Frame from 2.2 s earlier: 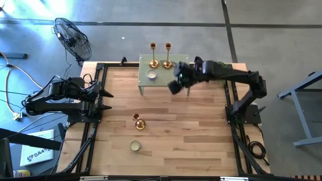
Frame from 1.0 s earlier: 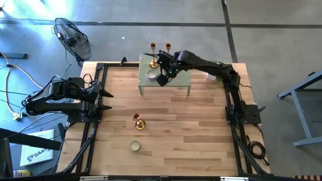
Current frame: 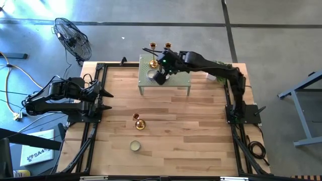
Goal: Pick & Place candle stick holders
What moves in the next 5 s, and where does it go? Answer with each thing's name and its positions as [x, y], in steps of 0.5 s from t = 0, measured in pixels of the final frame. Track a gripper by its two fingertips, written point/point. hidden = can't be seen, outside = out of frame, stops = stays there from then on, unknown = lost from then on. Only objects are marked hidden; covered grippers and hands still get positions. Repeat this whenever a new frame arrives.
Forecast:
gold candlestick holder: [139, 122] [139, 122] [139, 122] [139, 122] [139, 122] [139, 122] [139, 122] [139, 122] [139, 122] [140, 118] [142, 106]
robot's left gripper: [114, 97]/[112, 108] [114, 97]/[112, 108] [115, 91]/[115, 102] [125, 104]/[121, 115] [136, 111]/[130, 121] [140, 116]/[134, 126] [141, 116]/[134, 126] [142, 113]/[137, 124] [142, 117]/[139, 122] [142, 116]/[141, 119] [144, 103]/[142, 107]
robot's right gripper: [157, 74]/[164, 66] [160, 88]/[165, 76] [168, 104]/[172, 90] [170, 106]/[175, 92] [170, 106]/[175, 93] [170, 106]/[175, 93] [168, 107]/[174, 94] [167, 108]/[173, 95] [167, 108]/[173, 95] [167, 108]/[173, 95] [165, 110]/[170, 96]

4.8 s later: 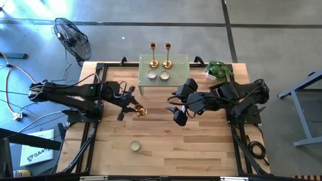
gold candlestick holder: [140, 111] [144, 99] [148, 100] [152, 102] [156, 103] [156, 102] [164, 95] [204, 57] [229, 36] [215, 36] [191, 46]
robot's left gripper: [143, 109]/[141, 112] [139, 94]/[137, 99] [151, 104]/[149, 108] [152, 104]/[150, 108] [153, 101]/[150, 107] [152, 99]/[149, 106] [141, 84]/[140, 91] [129, 89]/[128, 95] [124, 89]/[124, 95] stops
robot's right gripper: [167, 108]/[172, 95] [156, 111]/[161, 97] [148, 110]/[152, 95] [150, 108]/[153, 97] [152, 104]/[152, 103] [153, 101]/[153, 101] [161, 93]/[161, 92] [199, 57]/[199, 57] [233, 32]/[234, 32] [205, 31]/[206, 31] [188, 43]/[188, 43]

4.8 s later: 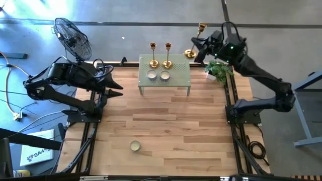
gold candlestick holder: [195, 42] [186, 51] [181, 56] stops
robot's left gripper: [123, 89]/[123, 94] [125, 87]/[125, 92] [128, 87]/[128, 92] [130, 85]/[130, 91] [130, 85]/[131, 91] [130, 85]/[131, 91] [129, 86]/[130, 92] [128, 101]/[126, 106] [131, 101]/[130, 106] [135, 98]/[131, 110] [117, 112]/[112, 123]
robot's right gripper: [192, 38]/[192, 38] [182, 50]/[182, 50] [178, 53]/[178, 52] [176, 57]/[176, 56] [175, 57]/[176, 56] [175, 58]/[178, 55] [178, 57]/[182, 52] [192, 70]/[197, 64] [192, 84]/[194, 78] [192, 92]/[194, 85] [189, 98]/[192, 92]

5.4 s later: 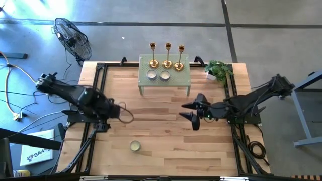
robot's left gripper: [113, 116]/[110, 128] [121, 130]/[120, 143] [130, 141]/[128, 155] [137, 142]/[134, 156] [138, 138]/[134, 151] [137, 141]/[132, 153] [137, 140]/[133, 153] [140, 140]/[136, 152] [139, 141]/[136, 153] [138, 141]/[136, 152] [140, 140]/[139, 150]
robot's right gripper: [179, 113]/[181, 106] [185, 121]/[184, 113] [199, 142]/[195, 133] [202, 144]/[197, 135] [201, 143]/[197, 133] [200, 142]/[197, 132] stops

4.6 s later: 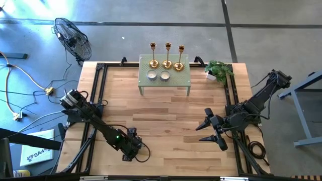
round tealight candle: hidden hidden hidden hidden [161, 132] [165, 130] [166, 129] [168, 127] stops
robot's left gripper: [138, 141]/[136, 151] [140, 138]/[139, 148] [149, 134]/[149, 145] [161, 129]/[159, 142] [164, 124]/[163, 137] [166, 123]/[166, 136] [168, 123]/[167, 136] [171, 120]/[170, 133] [173, 119]/[172, 131] stops
robot's right gripper: [200, 141]/[196, 131] [199, 140]/[196, 130] [199, 140]/[196, 131] [193, 138]/[191, 128] [183, 129]/[181, 119] [172, 131]/[171, 121] [173, 132]/[171, 122] stops

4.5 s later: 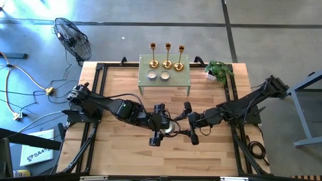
robot's right gripper: [173, 133]/[171, 123] [173, 134]/[171, 123] [174, 136]/[171, 121] [173, 133]/[171, 119] [172, 129]/[172, 114] [173, 128]/[173, 113] [174, 128]/[174, 114] [173, 128]/[173, 115] stops

